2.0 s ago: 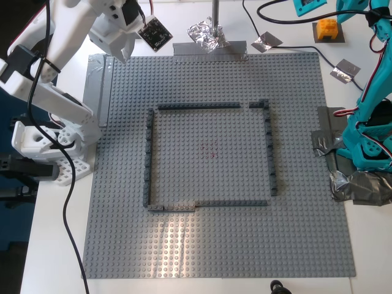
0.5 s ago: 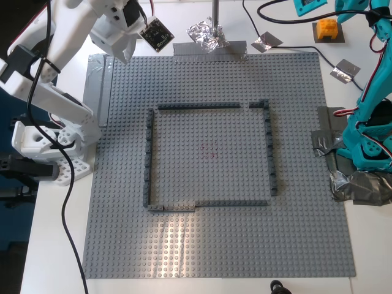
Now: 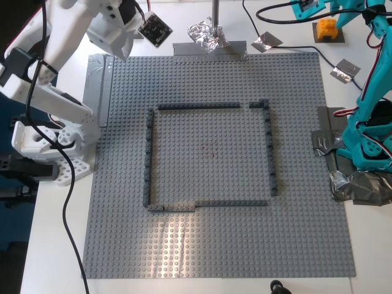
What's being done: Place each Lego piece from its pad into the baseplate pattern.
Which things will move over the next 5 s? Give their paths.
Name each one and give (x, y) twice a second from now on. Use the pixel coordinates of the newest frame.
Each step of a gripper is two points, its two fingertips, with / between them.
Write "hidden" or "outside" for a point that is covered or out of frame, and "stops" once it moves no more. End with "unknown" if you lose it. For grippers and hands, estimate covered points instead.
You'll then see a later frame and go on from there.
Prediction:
white Lego piece: hidden (130, 26) (130, 26) (130, 26) (130, 26) (130, 26) (129, 26) (128, 25) (128, 23) hidden (200, 148)
orange Lego piece: (327, 29) (327, 29) (327, 29) (327, 29) (326, 29) (320, 25) (304, 19) (292, 18) hidden (253, 112) (250, 126)
left gripper: (124, 61)/(129, 54) (121, 35)/(127, 28) (123, 27)/(127, 18) (127, 22)/(135, 14) (126, 23)/(134, 15) (126, 24)/(135, 17) (127, 25)/(135, 20) (126, 25)/(134, 20) (137, 48)/(146, 43) (168, 107)/(178, 104) (195, 145)/(206, 145)
right gripper: (337, 28)/(329, 14) (333, 30)/(326, 17) (333, 29)/(327, 16) (331, 31)/(326, 17) (329, 30)/(325, 18) (324, 25)/(319, 16) (309, 19)/(303, 11) (290, 29)/(283, 21) (273, 65)/(265, 58) (259, 109)/(249, 105) (256, 122)/(245, 120)

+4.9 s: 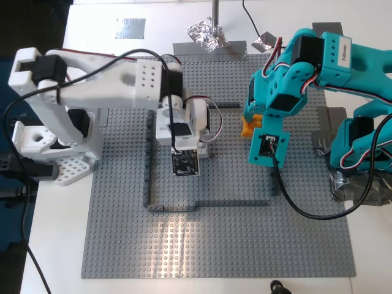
white Lego piece: (198, 148) (207, 149) stops
orange Lego piece: (252, 126) (244, 124) (242, 125) (241, 125) (240, 125) (240, 125) (239, 125) (239, 126) (239, 130) (239, 133) (236, 140)
left gripper: (193, 145)/(204, 145) (202, 146)/(213, 146) (203, 144)/(214, 144) (204, 144)/(216, 143) (204, 144)/(216, 143) (204, 144)/(216, 144) (187, 126)/(200, 123) (159, 96)/(173, 89) (134, 61)/(145, 49) (113, 33)/(119, 18) (102, 26)/(106, 10)
right gripper: (258, 122)/(247, 120) (251, 121)/(239, 120) (249, 122)/(238, 120) (247, 122)/(236, 121) (246, 122)/(235, 121) (246, 122)/(235, 121) (246, 122)/(235, 121) (246, 123)/(235, 122) (246, 127)/(235, 125) (244, 132)/(233, 131) (241, 137)/(230, 136)

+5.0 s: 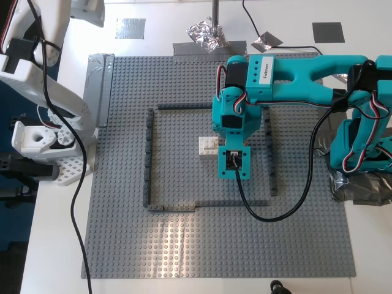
orange Lego piece: (236, 140) (236, 144) (235, 148) stops
left gripper: (102, 26)/(106, 10) (105, 18)/(108, 2) (109, 14)/(111, 0) (109, 14)/(112, 0) (110, 14)/(112, 0) (110, 14)/(112, 0) (110, 15)/(113, 0) (115, 17)/(118, 1) (118, 19)/(120, 4) stops
right gripper: (241, 137)/(230, 136) (242, 141)/(231, 141) (241, 145)/(230, 145) (241, 145)/(230, 145) (241, 140)/(229, 139) (241, 132)/(228, 131) (241, 124)/(227, 122) (263, 74)/(249, 67) (282, 54)/(272, 42) (294, 46)/(285, 33) (314, 33)/(307, 20)

